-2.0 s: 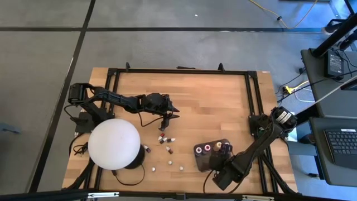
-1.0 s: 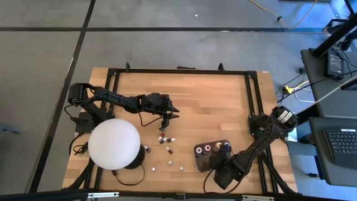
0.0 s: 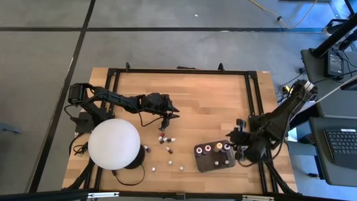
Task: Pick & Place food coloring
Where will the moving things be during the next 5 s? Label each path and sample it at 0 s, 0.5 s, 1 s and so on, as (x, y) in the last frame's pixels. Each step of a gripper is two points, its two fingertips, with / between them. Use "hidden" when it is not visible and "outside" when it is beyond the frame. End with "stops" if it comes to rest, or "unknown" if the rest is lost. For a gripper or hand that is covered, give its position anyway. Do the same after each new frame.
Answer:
black food coloring bottle: (165, 124) (165, 124) (165, 124) (165, 124) (164, 124) (163, 124) (160, 124) (157, 124) stops
robot's left gripper: (180, 112)/(180, 116) (179, 108)/(180, 114) (170, 107)/(173, 112) (169, 108)/(173, 113) (169, 112)/(172, 117) (165, 114)/(169, 119) (166, 117)/(168, 119) (167, 118)/(168, 119) (167, 121)/(168, 122) (164, 121)/(164, 123) (165, 121)/(165, 122)
robot's right gripper: (225, 143)/(226, 136) (227, 132)/(228, 125) stops

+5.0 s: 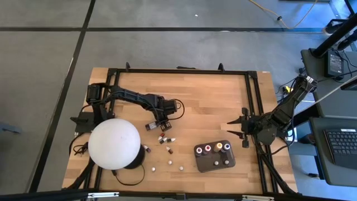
black food coloring bottle: (155, 125) (166, 122) (180, 120) (186, 120) (189, 123) (193, 128) (197, 134) stops
robot's left gripper: (165, 121)/(165, 122) (177, 118)/(177, 119) (192, 112)/(192, 113) (191, 117)/(191, 118) (194, 118)/(194, 118) (199, 115)/(199, 115) (199, 115)/(199, 115) (196, 113)/(196, 114) (187, 116)/(187, 117) (183, 117)/(183, 118) (176, 119)/(176, 120)
robot's right gripper: (227, 131)/(227, 124) (227, 131)/(227, 124) (227, 131)/(227, 124) (227, 131)/(227, 124) (227, 131)/(227, 124) (227, 131)/(227, 124) (227, 131)/(227, 124) (227, 131)/(227, 124) (224, 122)/(224, 116) (207, 120)/(205, 113) (205, 128)/(199, 118)

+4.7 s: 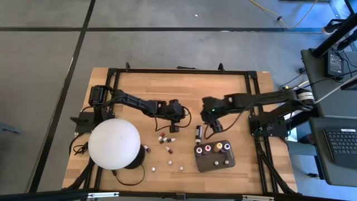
black food coloring bottle: (199, 135) (199, 135) (199, 135) (196, 138) (190, 140) (184, 139) (181, 139) (181, 139) (181, 139) (182, 140) (184, 141)
robot's left gripper: (183, 118)/(183, 118) (175, 119)/(175, 120) (175, 119)/(175, 120) (175, 119)/(175, 120) (176, 119)/(176, 120) (176, 122)/(176, 122) (180, 133)/(179, 134) stops
robot's right gripper: (203, 124)/(201, 114) (205, 127)/(198, 120) (204, 128)/(196, 125) (204, 128)/(200, 126) (200, 130)/(200, 129) (196, 128)/(192, 125) (190, 130)/(183, 124) (191, 138)/(184, 132) (187, 138)/(180, 133) stops

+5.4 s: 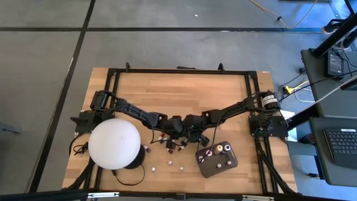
black food coloring bottle: (185, 142) (188, 136) (190, 131) (199, 117) (209, 108) (210, 108) (207, 109) (205, 109) (204, 111) (204, 111) (201, 111)
robot's left gripper: (183, 136)/(183, 137) (179, 135)/(179, 136) (177, 129)/(177, 130) (179, 121)/(179, 122) (187, 113)/(187, 115) (192, 110)/(192, 112) (200, 111)/(199, 117) (200, 106)/(200, 113) stops
robot's right gripper: (191, 143)/(185, 138) (190, 143)/(185, 138) (189, 137)/(186, 133) (199, 120)/(199, 115) (208, 110)/(209, 105) (207, 111)/(208, 106) (203, 113)/(203, 107) (202, 114)/(203, 109) (202, 116)/(202, 110) (201, 114)/(201, 109) (199, 114)/(200, 109)

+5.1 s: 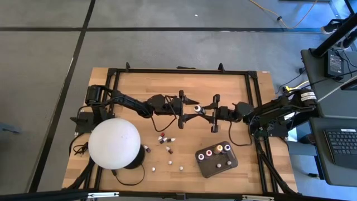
black food coloring bottle: (200, 111) (194, 112) (194, 111) (193, 113) (191, 118) (191, 119) (191, 121) (190, 123) (190, 123) (190, 123) (199, 122)
robot's left gripper: (200, 104)/(200, 115) (200, 107)/(199, 116) (200, 109)/(199, 114) (200, 111)/(199, 117) (197, 118)/(196, 123) (196, 119)/(196, 124) (196, 122)/(195, 127) (195, 124)/(195, 129) (195, 122)/(195, 128) stops
robot's right gripper: (198, 114)/(198, 109) (192, 115)/(192, 110) (192, 116)/(192, 110) (194, 122)/(194, 110) (205, 121)/(204, 108) (196, 123)/(195, 110) (192, 124)/(189, 111) (191, 125)/(189, 116) (190, 128)/(188, 121) (190, 127)/(189, 122) (192, 125)/(191, 120)

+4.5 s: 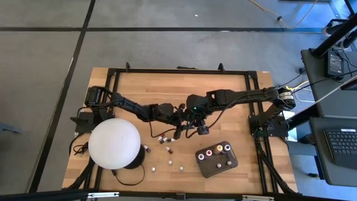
black food coloring bottle: (190, 123) (199, 122) (209, 121) (217, 143) (216, 150) hidden hidden hidden hidden hidden (212, 152)
robot's left gripper: (195, 122)/(195, 128) (196, 121)/(195, 127) (191, 118)/(190, 127) stops
robot's right gripper: (190, 127)/(189, 122) (192, 125)/(191, 120) (208, 121)/(208, 116) (218, 143)/(218, 138) (216, 150)/(217, 145) (216, 150)/(216, 146) (215, 151)/(215, 146) (212, 153)/(213, 148) (211, 154)/(211, 148) (217, 139)/(216, 134) (225, 115)/(226, 110)

